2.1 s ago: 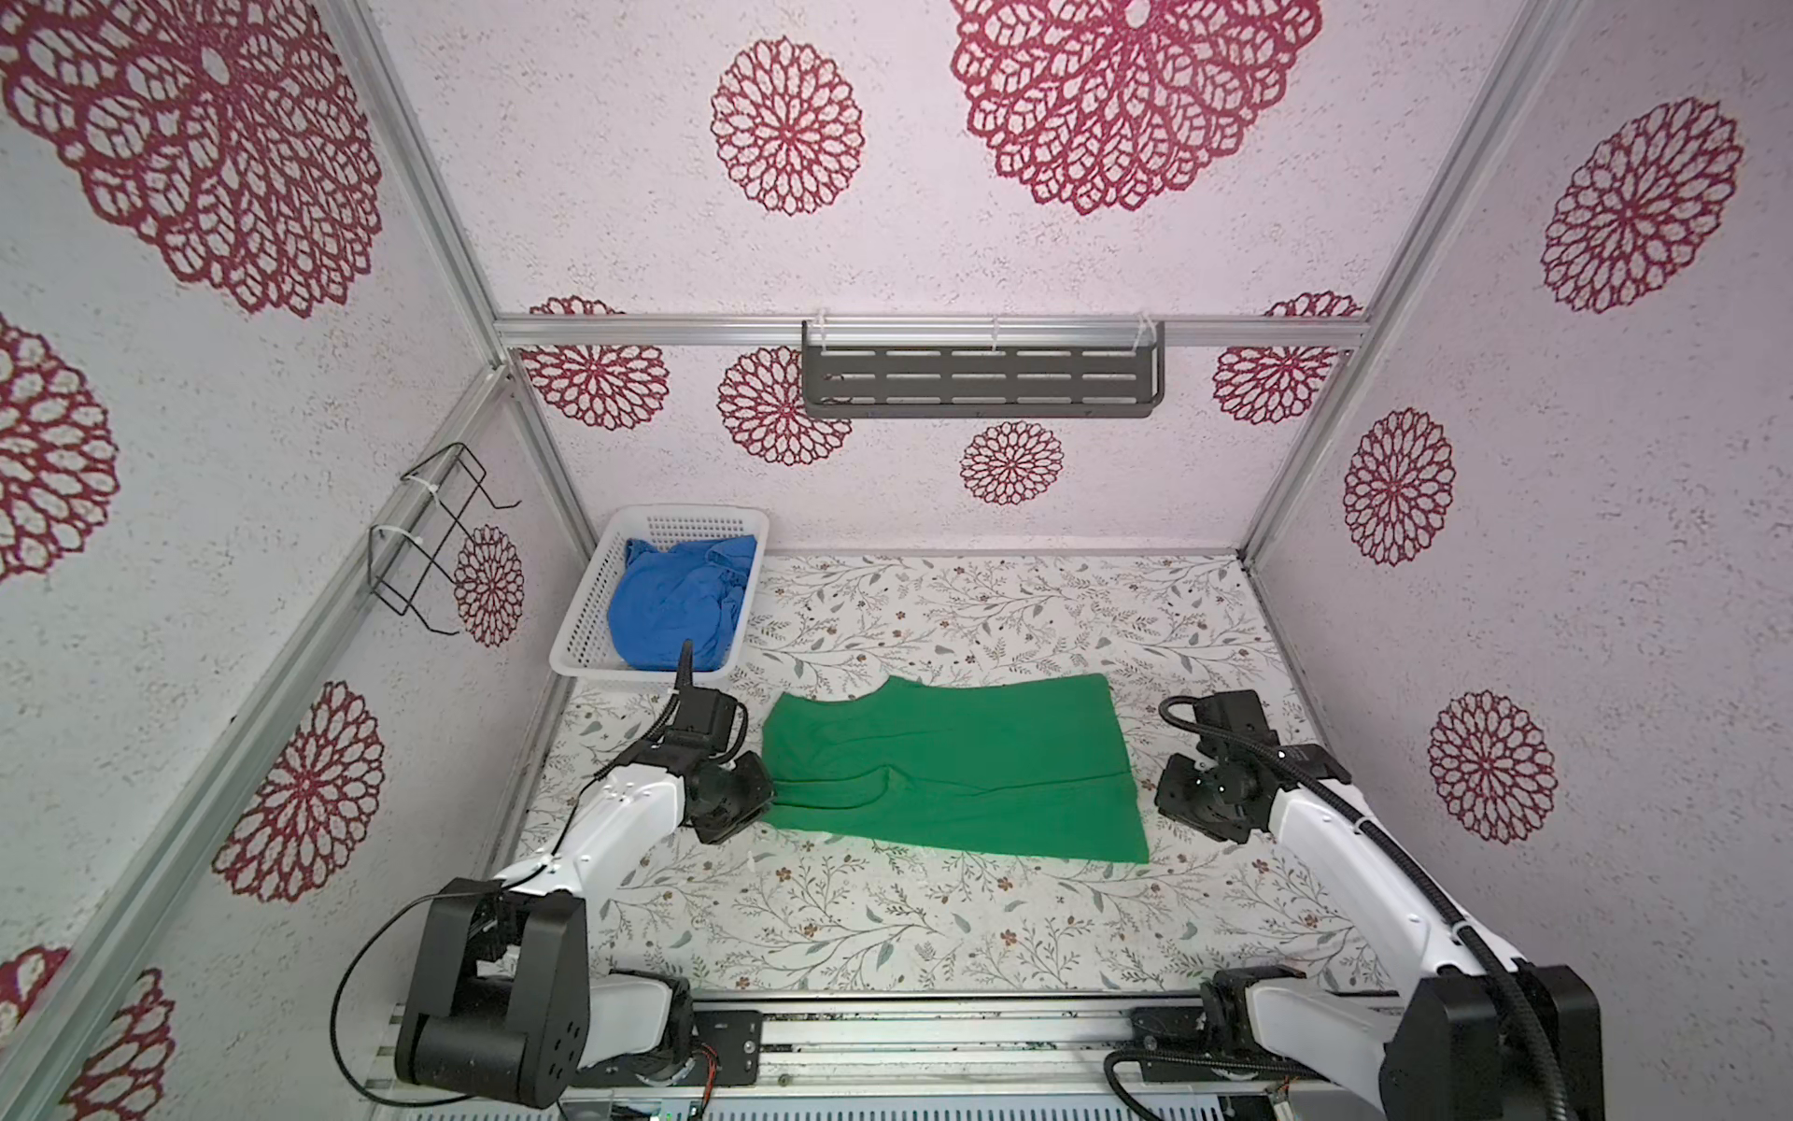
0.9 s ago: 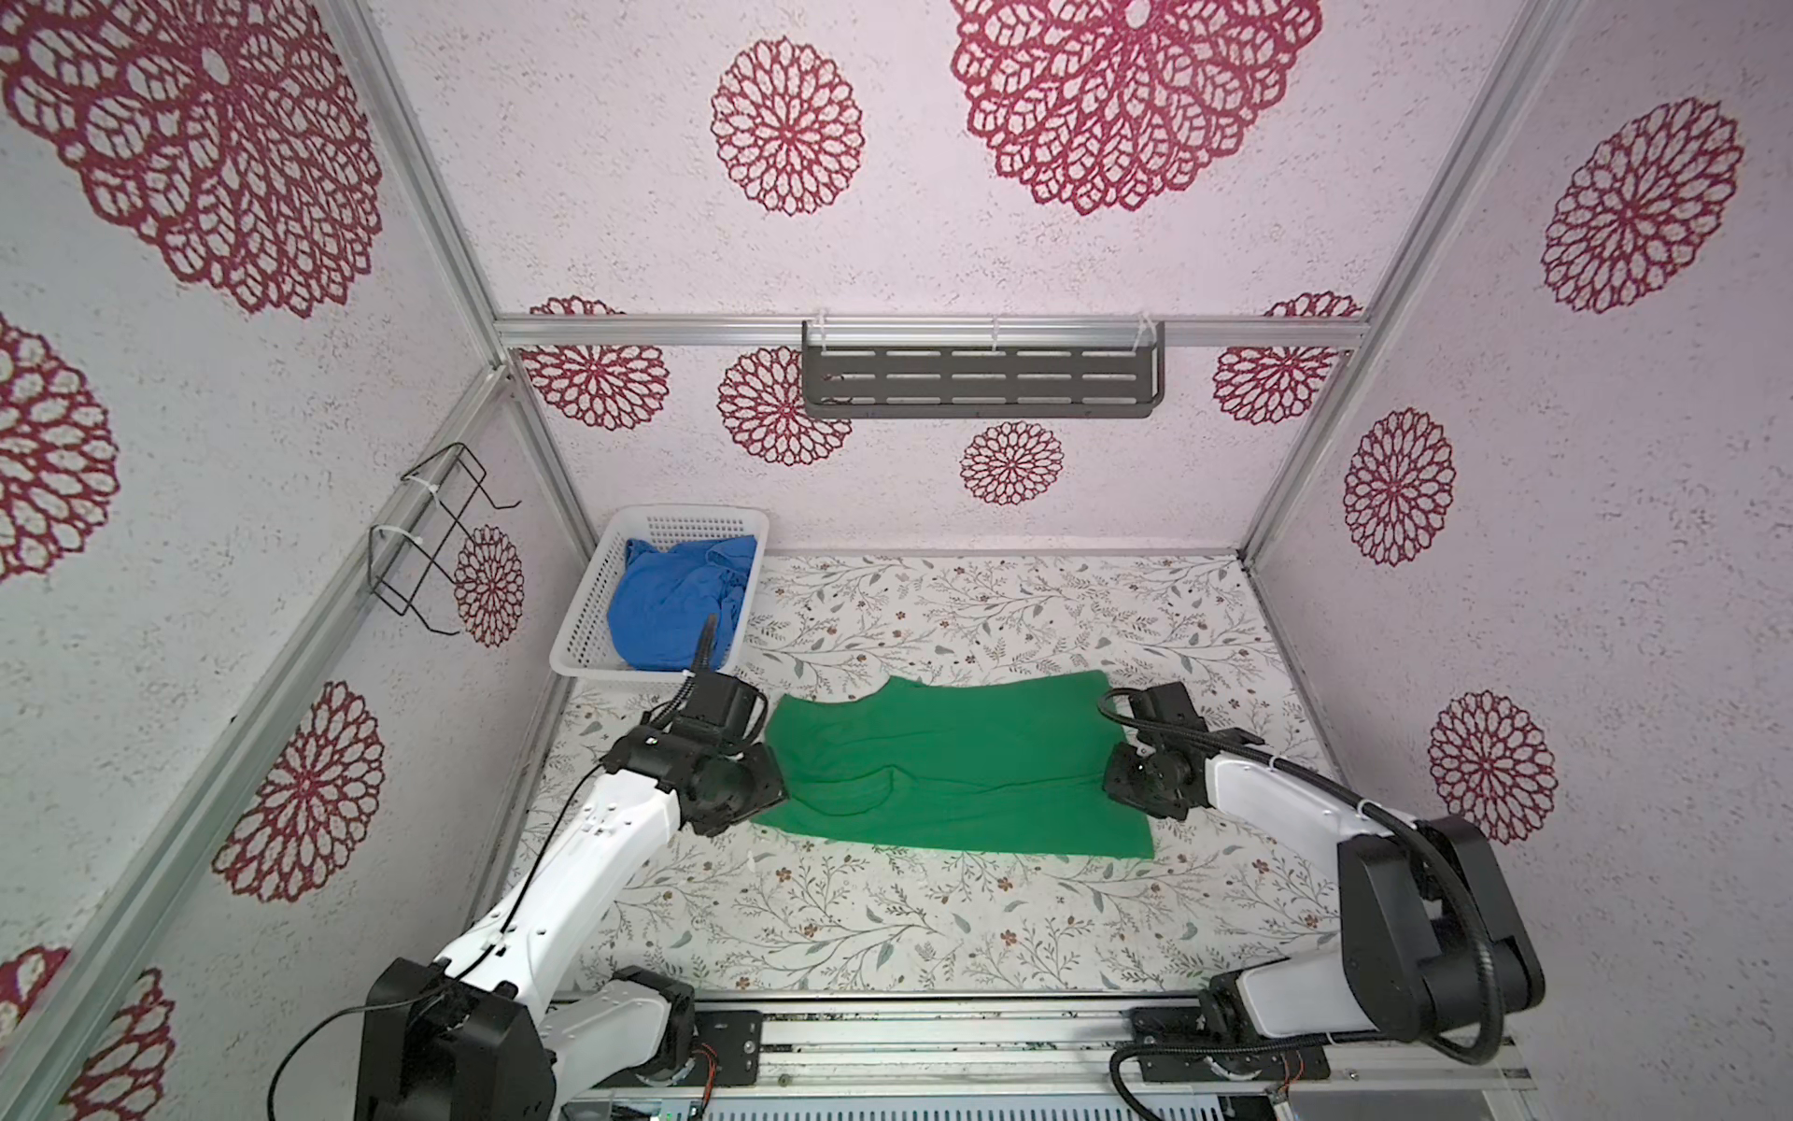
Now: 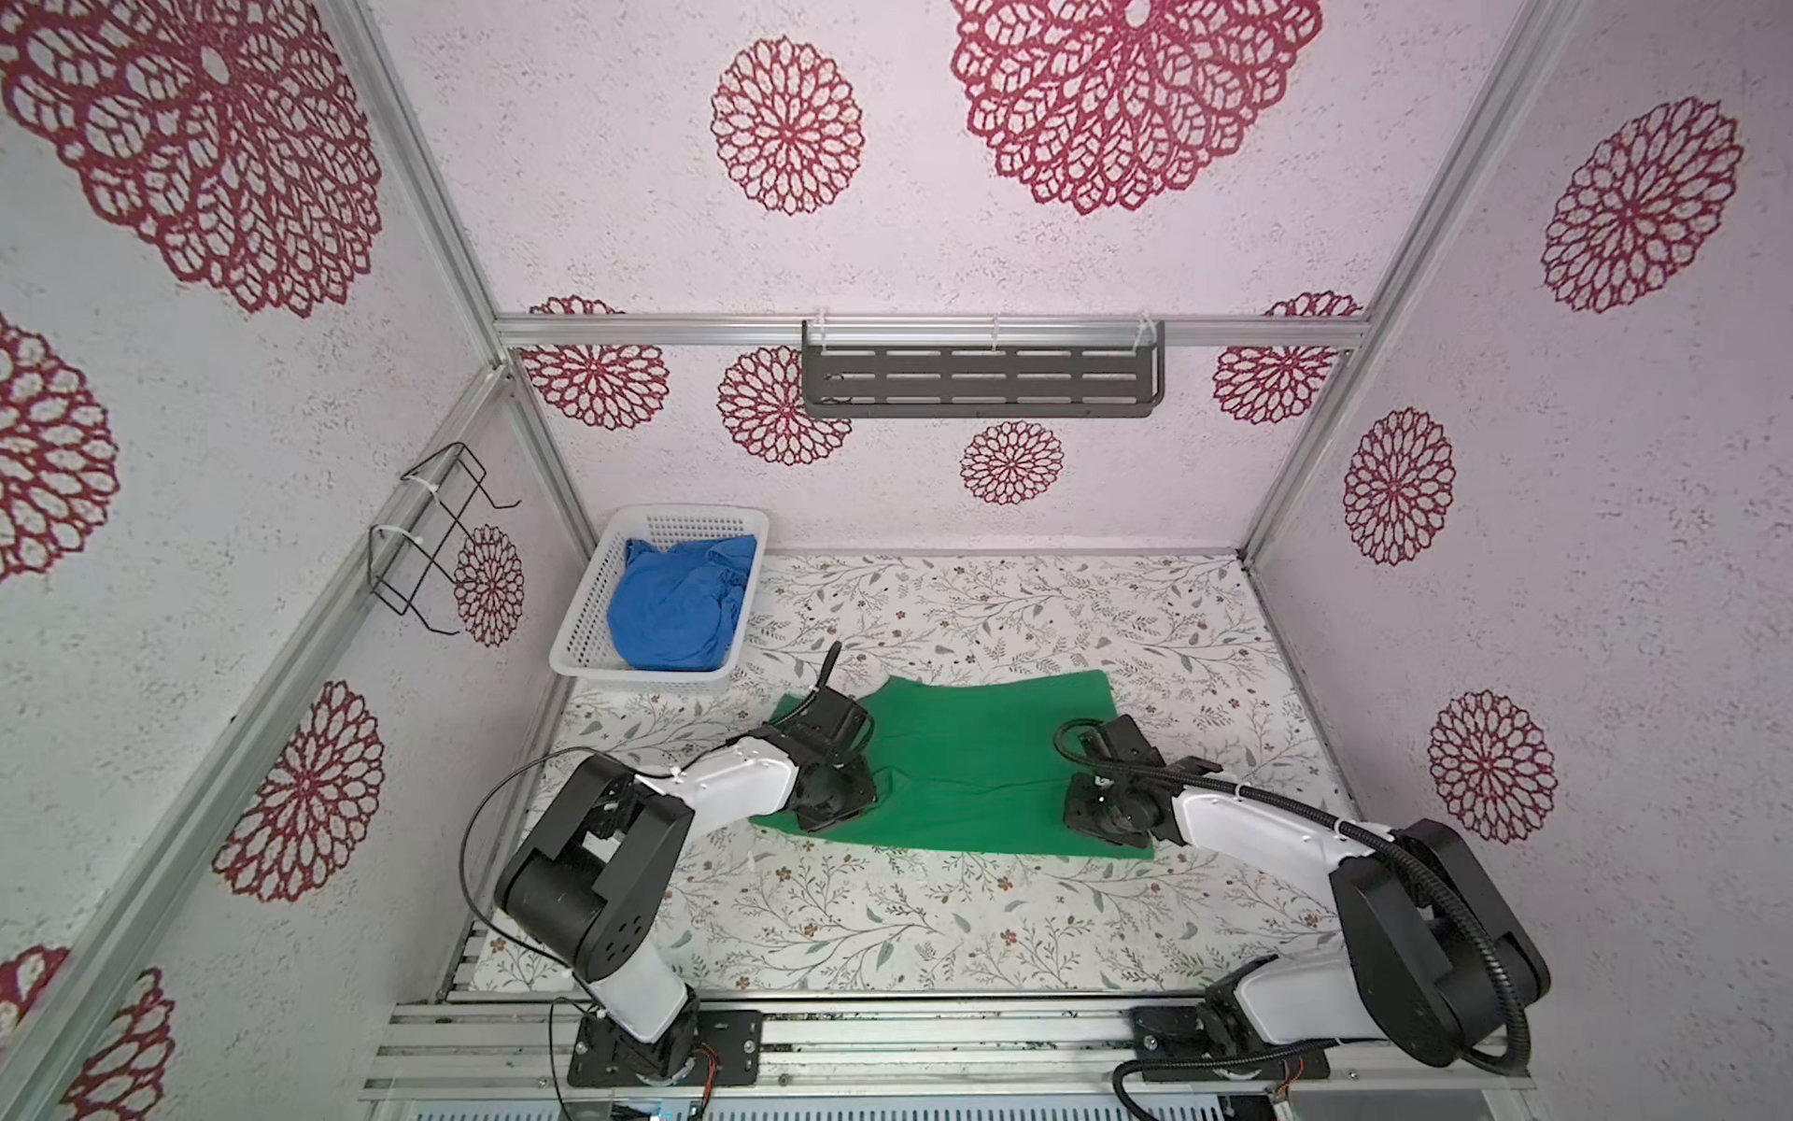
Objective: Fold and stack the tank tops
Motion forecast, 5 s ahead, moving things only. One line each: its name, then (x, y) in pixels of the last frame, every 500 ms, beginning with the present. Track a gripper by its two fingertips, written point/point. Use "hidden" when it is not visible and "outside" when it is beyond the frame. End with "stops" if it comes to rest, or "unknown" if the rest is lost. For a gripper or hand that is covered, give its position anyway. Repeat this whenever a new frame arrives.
green tank top: (961, 768) (949, 788) (937, 808) (927, 824) (927, 824) (927, 824) (927, 824) (924, 813) (920, 808) (919, 817) (919, 829)
robot's left gripper: (859, 813)/(860, 813) (813, 887)/(814, 886) (814, 746)/(846, 742) (835, 721)/(869, 726) (844, 736)/(869, 740) (858, 737)/(862, 737) (858, 737)/(862, 738) (858, 723)/(862, 724) (855, 717)/(859, 718) (845, 745)/(849, 746) (836, 784)/(840, 785)
robot's right gripper: (1073, 817)/(1086, 821) (1041, 867)/(1066, 873) (1057, 776)/(1102, 780) (1078, 802)/(1121, 806) (1086, 800)/(1127, 806) (1074, 725)/(1103, 728) (1053, 710)/(1078, 708) (1065, 707)/(1067, 707) (1081, 710)/(1084, 710) (1087, 758)/(1089, 758) (1104, 787)/(1106, 787)

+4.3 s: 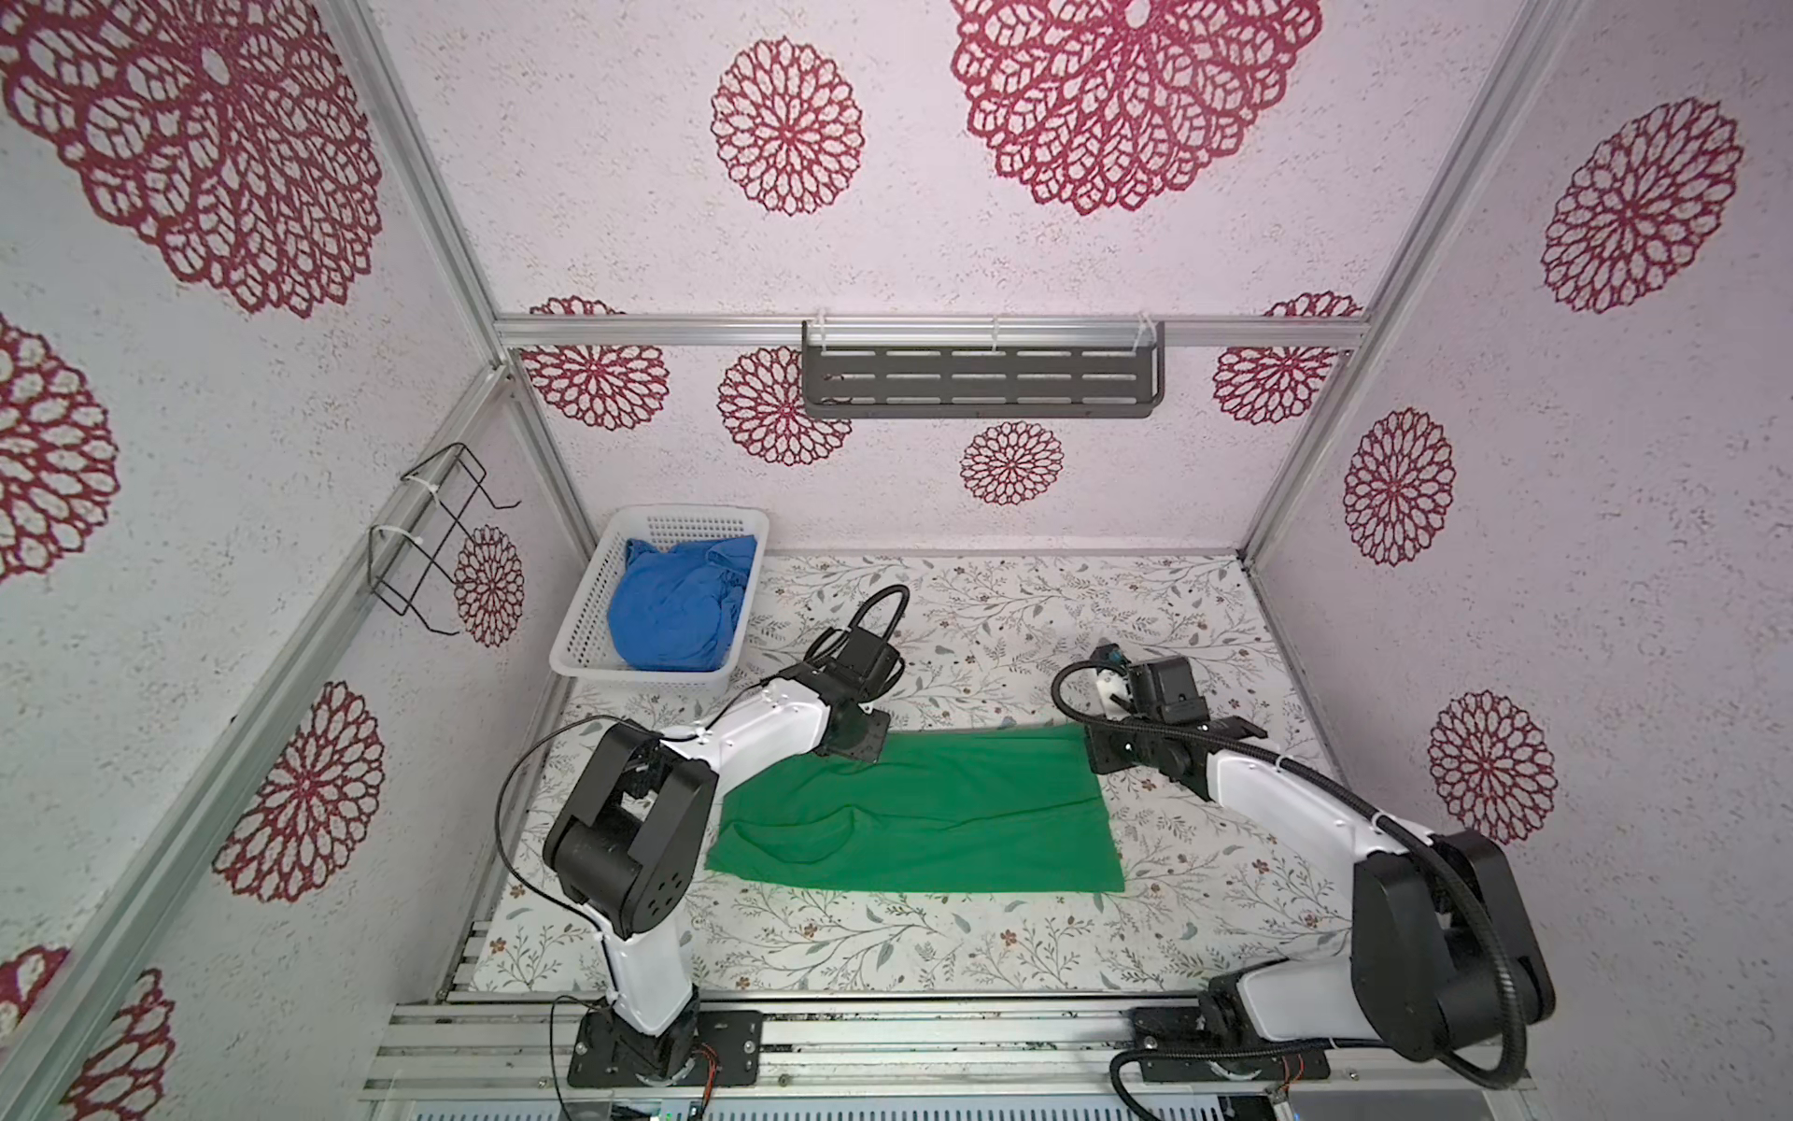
green tank top: (919, 813) (919, 824) (919, 836) (919, 838) (919, 838) (919, 839) stops
robot's left gripper: (850, 735)/(854, 736) (840, 767)/(844, 768) (825, 815)/(843, 818) (832, 788)/(869, 790) (829, 779)/(863, 777) (821, 851)/(852, 849) (819, 840)/(851, 838) (816, 860)/(849, 858) (822, 824)/(863, 822) (815, 835)/(851, 831) (816, 836)/(852, 832)
robot's right gripper: (1091, 735)/(1093, 734) (1096, 776)/(1098, 776) (1110, 826)/(1125, 828) (1094, 808)/(1122, 815) (1053, 822)/(1083, 829) (1067, 854)/(1069, 855) (1094, 843)/(1097, 844) (1121, 905)/(1136, 910) (1089, 836)/(1113, 842) (1098, 856)/(1118, 864) (1099, 846)/(1101, 847)

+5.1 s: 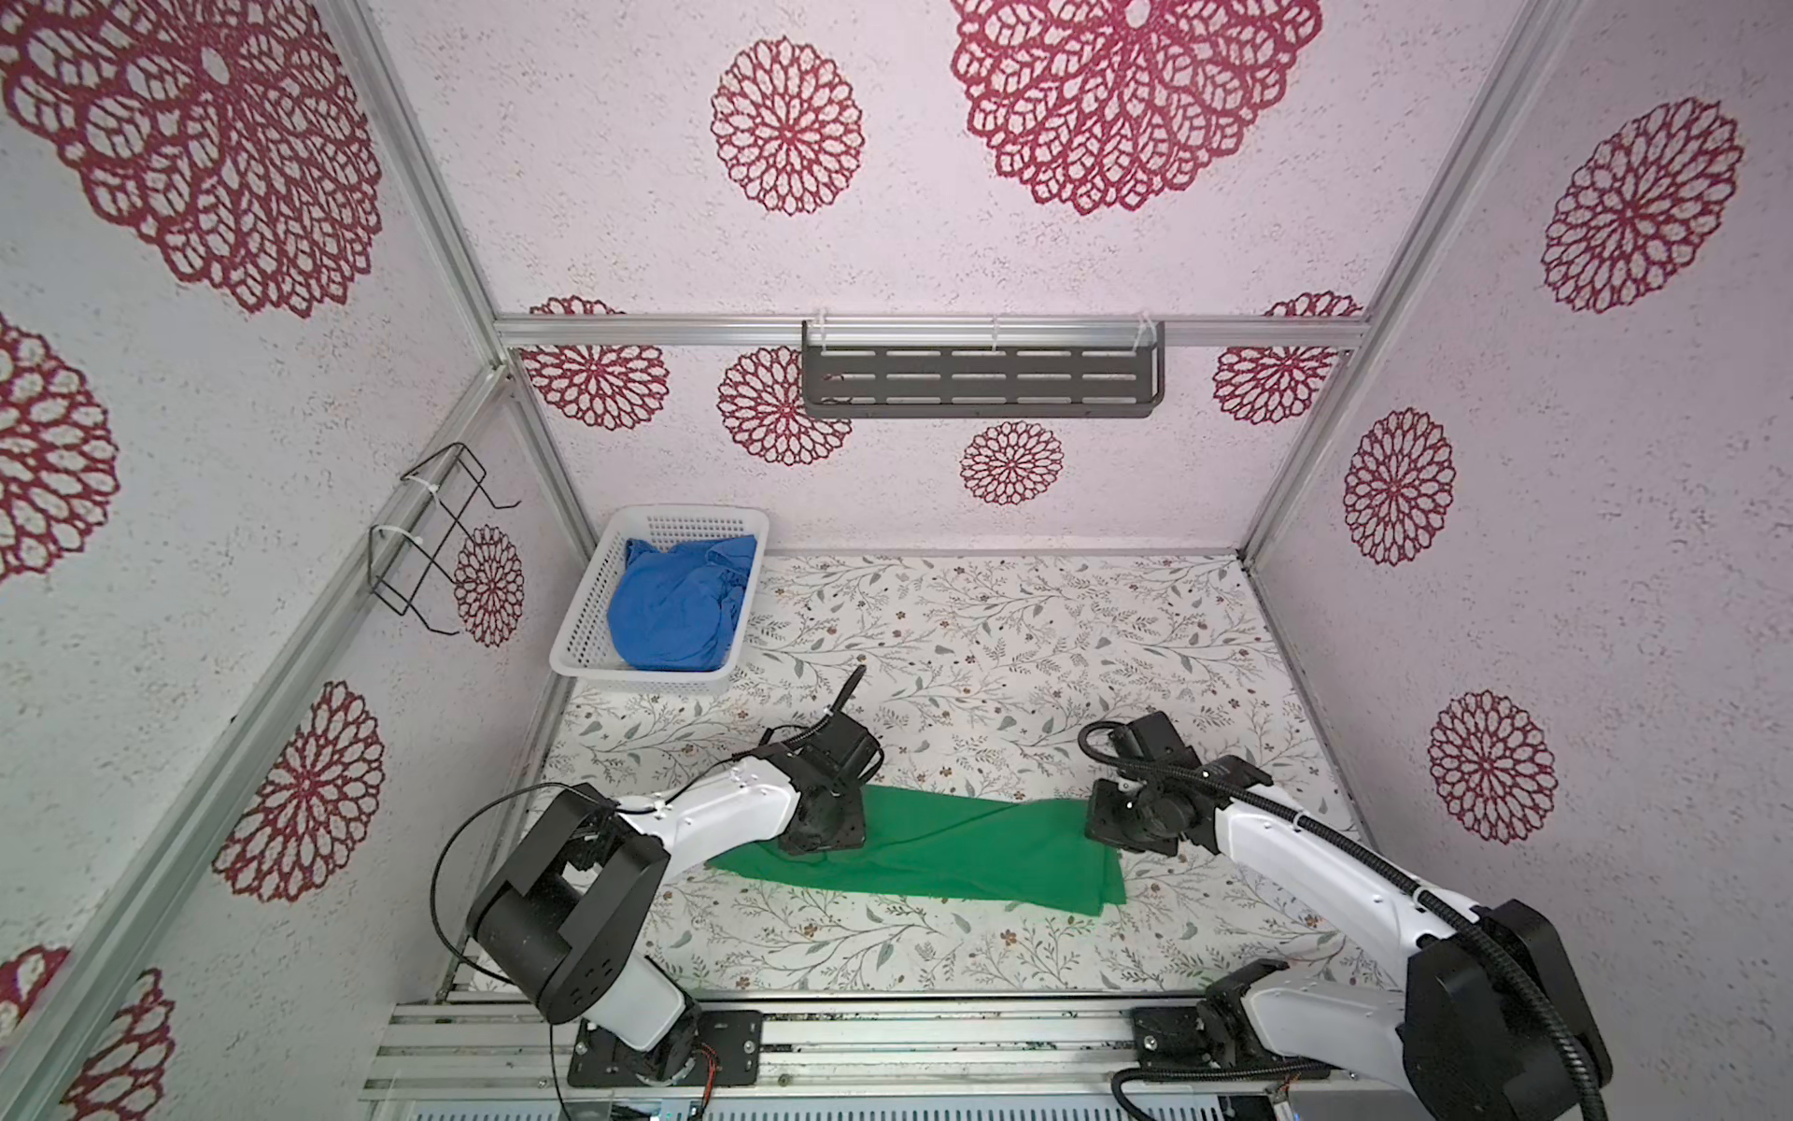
green tank top: (930, 846) (929, 840) (927, 835) (927, 835) (927, 835) (927, 835) (927, 835) (924, 830) (919, 812) (919, 794) (919, 796)
robot's left gripper: (816, 836)/(851, 832) (816, 835)/(851, 831) (816, 835)/(851, 830) (817, 835)/(851, 829) (801, 823)/(841, 815) (810, 867)/(845, 855) (836, 855)/(854, 848) (854, 806)/(855, 806) (831, 724)/(832, 724) (837, 699)/(839, 699) (836, 706)/(837, 706)
robot's right gripper: (1098, 827)/(1101, 828) (1096, 768)/(1098, 768) (1100, 776)/(1123, 778) (1084, 847)/(1108, 854) (1086, 832)/(1088, 832) (1089, 832)/(1091, 833) (1092, 834)/(1094, 834) (1093, 797)/(1095, 797) (1085, 727)/(1087, 727) (1074, 683)/(1080, 683) (1079, 650)/(1097, 652)

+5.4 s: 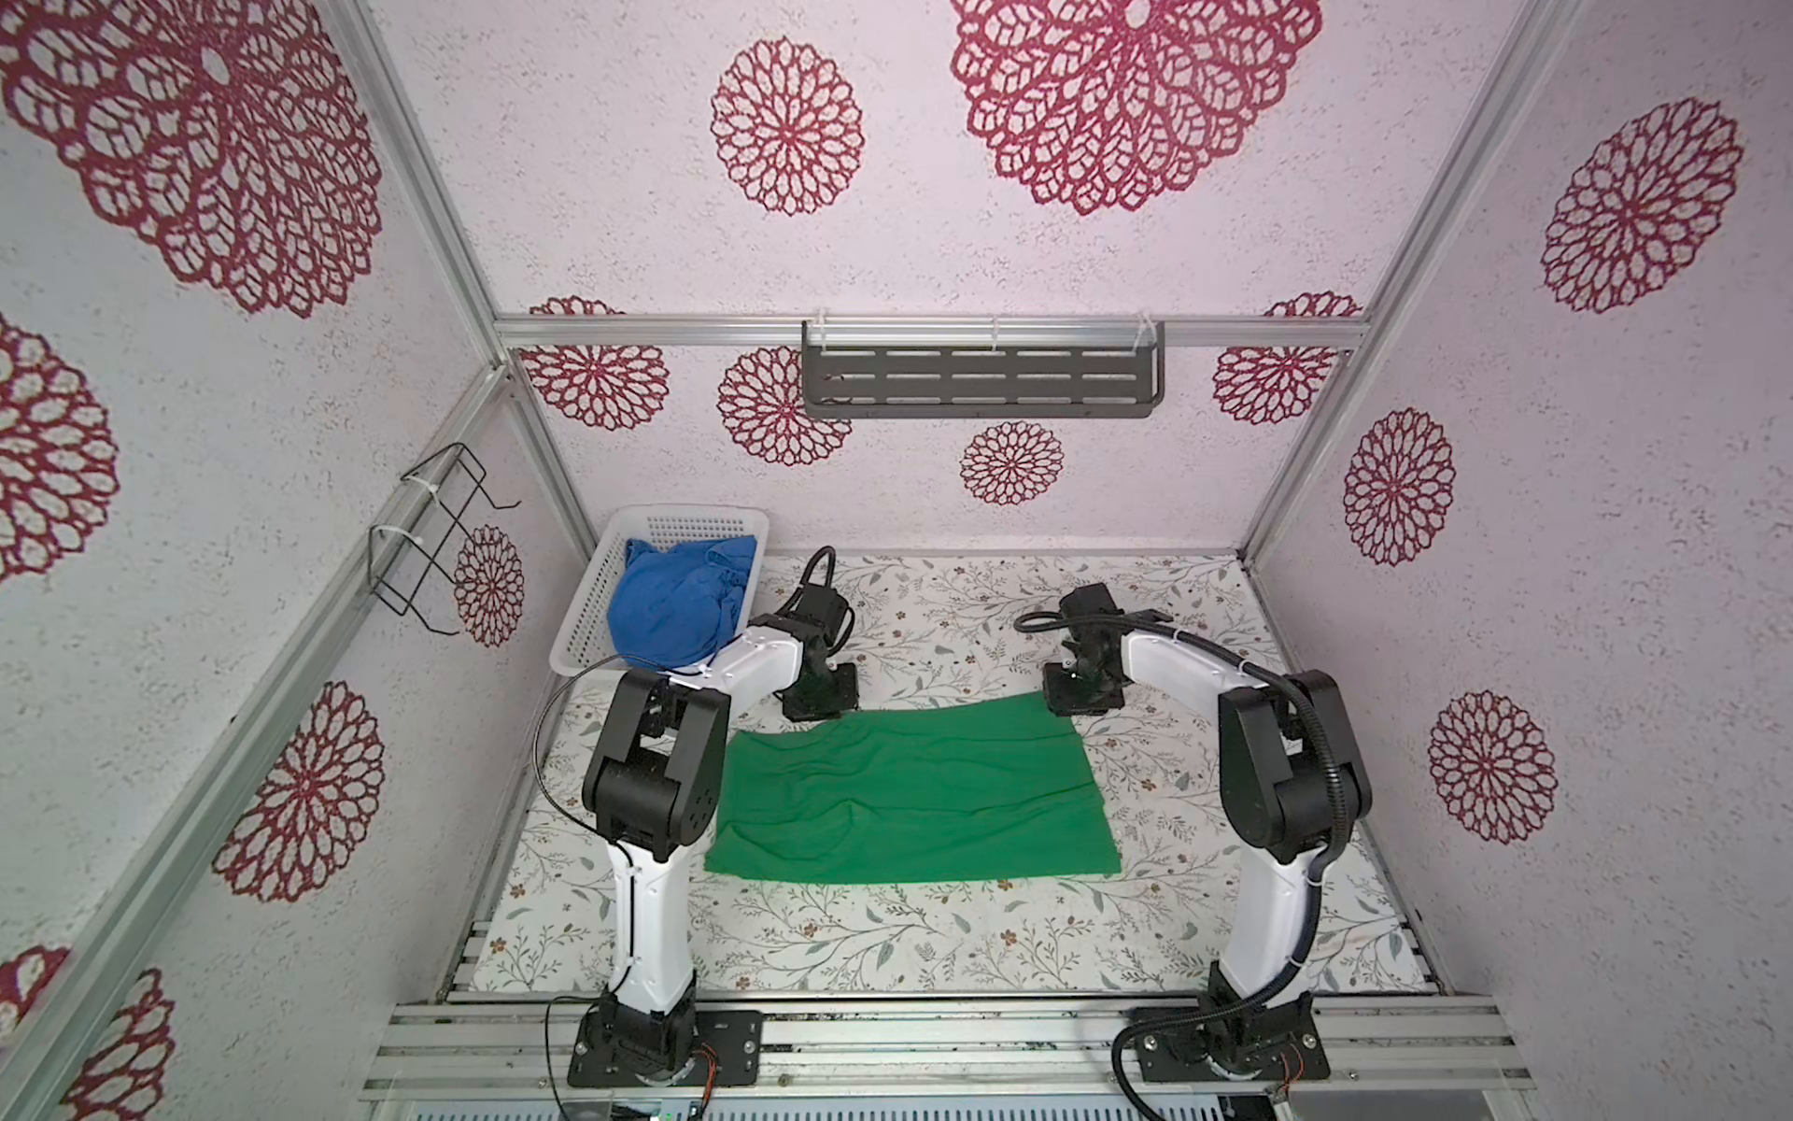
robot's left gripper: (836, 711)/(837, 710) (837, 708)/(839, 708) (835, 709)/(837, 708) (835, 709)/(836, 708) (835, 705)/(836, 705) (833, 699)/(835, 699) (825, 803)/(827, 803) (784, 827)/(828, 809) (829, 815)/(856, 805) (812, 828)/(841, 815) (809, 823)/(831, 812)
robot's right gripper: (1054, 706)/(1071, 706) (1053, 689)/(1070, 689) (1049, 666)/(1069, 667) (1038, 676)/(1055, 675) (1048, 668)/(1050, 668) (1074, 672)/(1076, 672) (1096, 742)/(1098, 741) (1103, 772)/(1137, 770) (1058, 785)/(1074, 787) (1103, 751)/(1121, 754) (1050, 768)/(1060, 769)

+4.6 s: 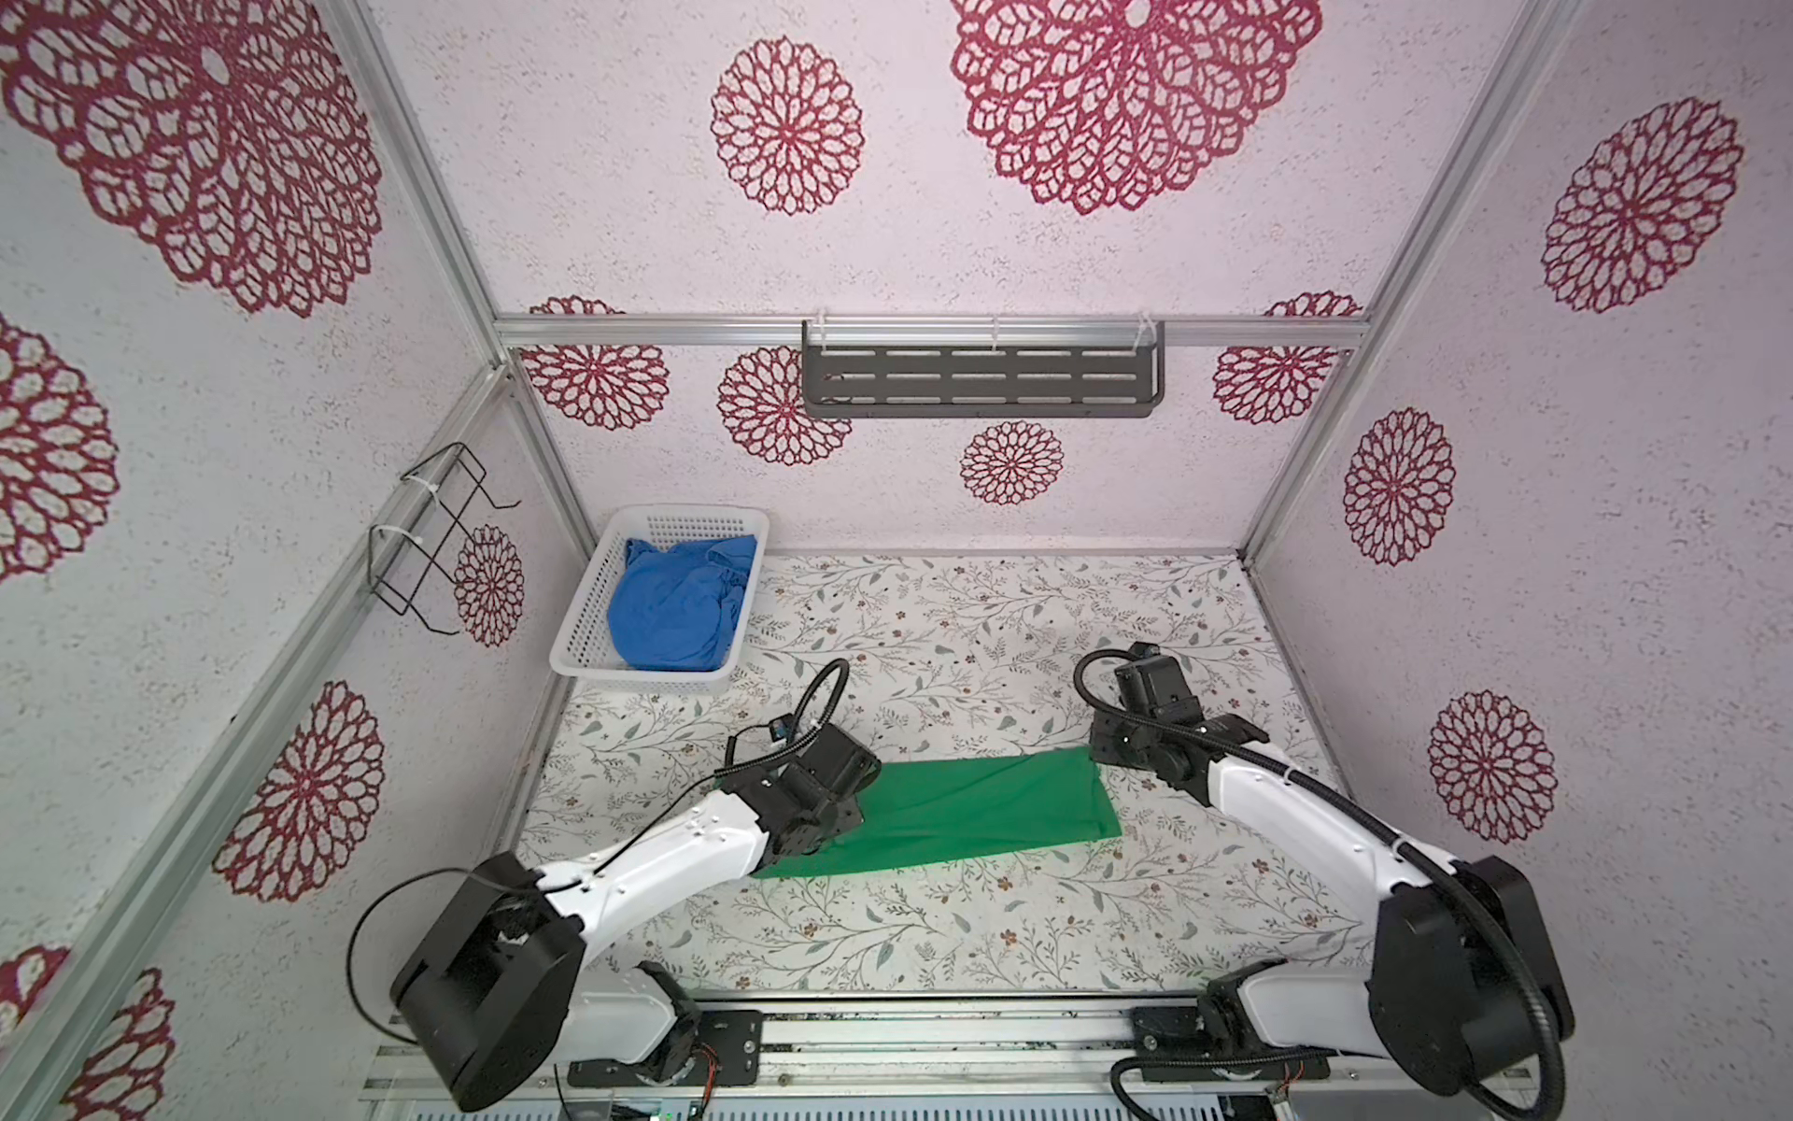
green tank top: (919, 813) (919, 806) (955, 816) (964, 818) (950, 815) (942, 808) (944, 799) (944, 799) (943, 797) (938, 790) (930, 773)
robot's left gripper: (812, 814)/(843, 801) (811, 817)/(833, 807) (895, 699)/(926, 699) (895, 660)/(935, 667) (905, 706)/(939, 707) (897, 667)/(955, 676) (860, 824)/(908, 819) (889, 933)/(926, 921) (895, 967)/(929, 948) (916, 964)/(917, 963) (891, 885)/(893, 884)
robot's right gripper: (1099, 734)/(1117, 737) (1054, 776)/(1062, 777) (1025, 861)/(1040, 863) (1027, 840)/(1045, 843) (995, 886)/(1006, 887) (942, 860)/(980, 864) (1011, 909)/(1036, 918) (999, 911)/(1026, 920) (992, 924)/(1020, 933) (992, 938)/(998, 939) (977, 883)/(980, 884)

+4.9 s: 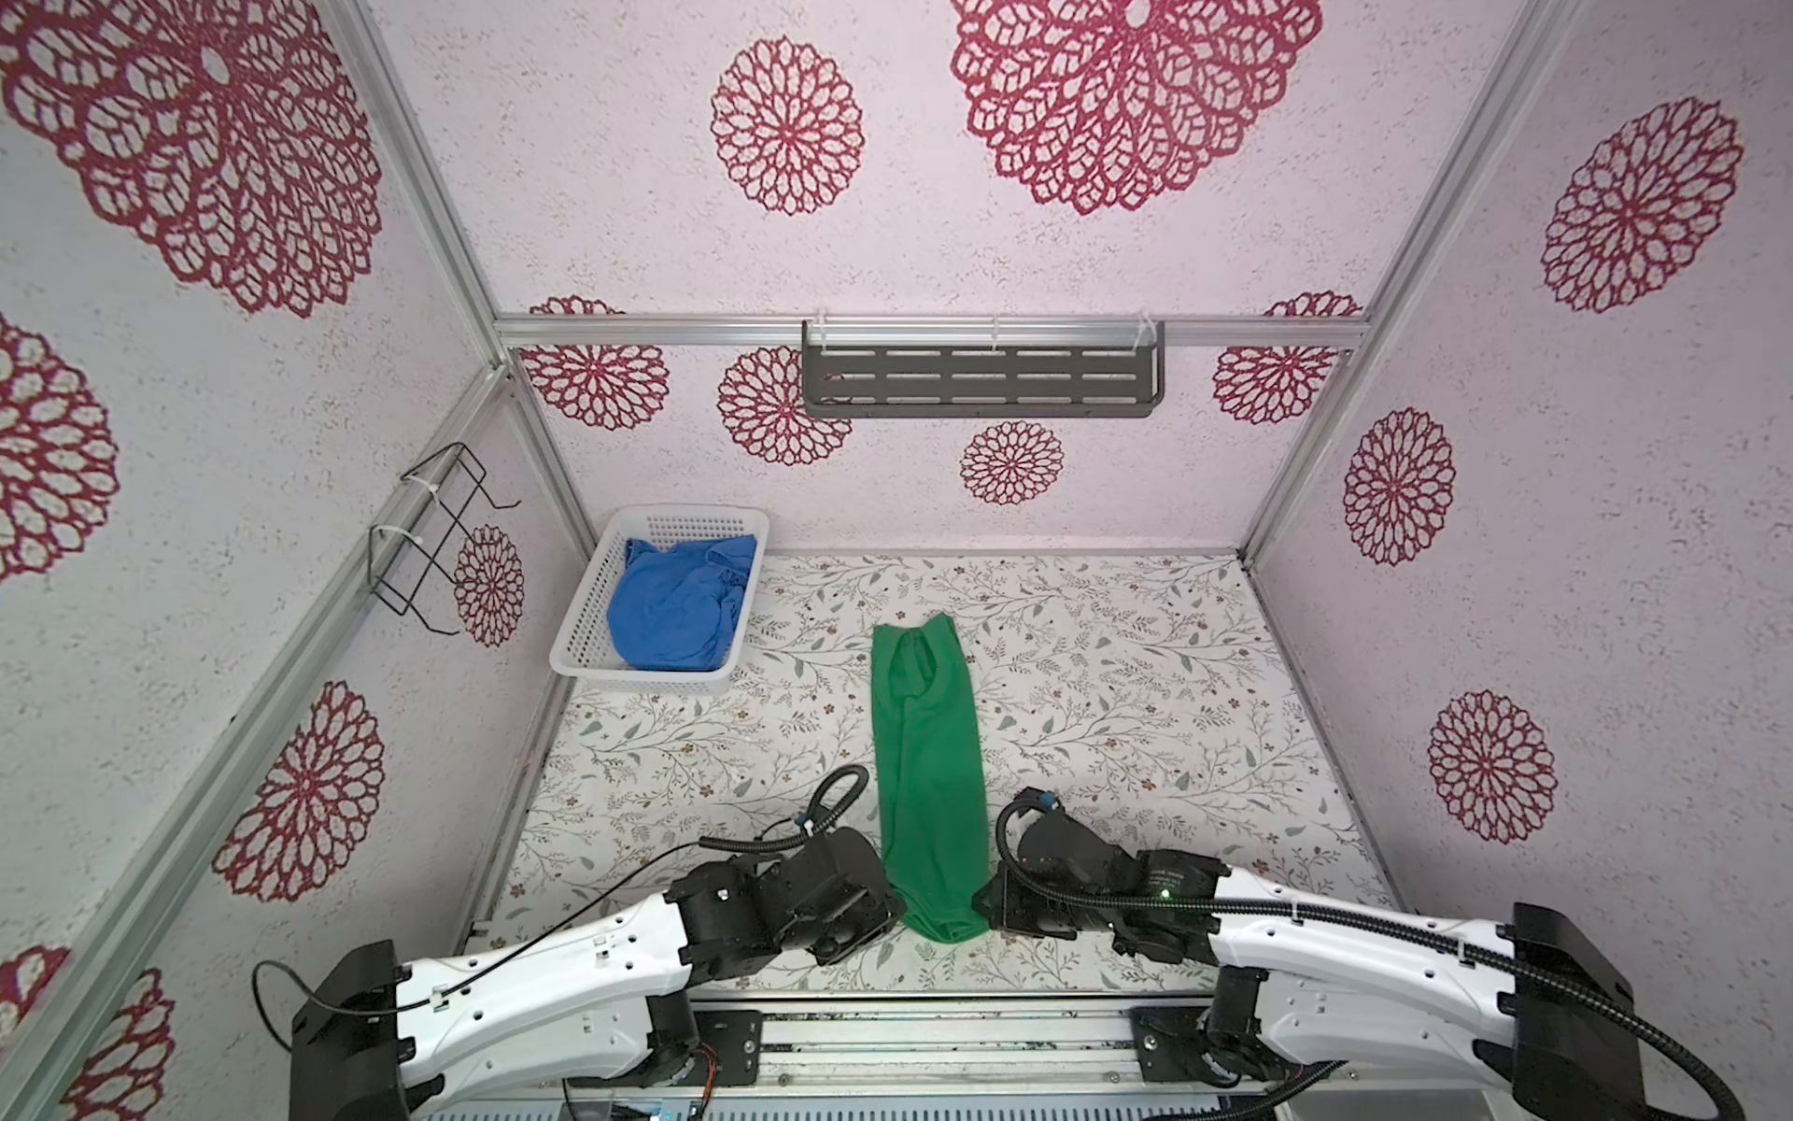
green tank top: (930, 779) (929, 748) (927, 722) (927, 720) (927, 720) (927, 720) (927, 720) (927, 720) (929, 727) (931, 735) (933, 742)
robot's left gripper: (901, 908)/(902, 907) (877, 811)/(879, 811) (875, 749)/(876, 748) (845, 673)/(881, 657) (868, 797)/(902, 780) (898, 781)/(913, 772) (884, 826)/(885, 825) (878, 801)/(906, 784) (898, 798)/(902, 796) (889, 830)/(890, 829) (877, 834)/(878, 833)
robot's right gripper: (975, 902)/(979, 903) (981, 794)/(985, 794) (972, 729)/(975, 730) (958, 654)/(992, 659) (971, 763)/(993, 765) (960, 779)/(981, 782) (978, 824)/(979, 824) (977, 801)/(1000, 805) (971, 801)/(983, 804) (989, 829)/(991, 829) (993, 849)/(994, 849)

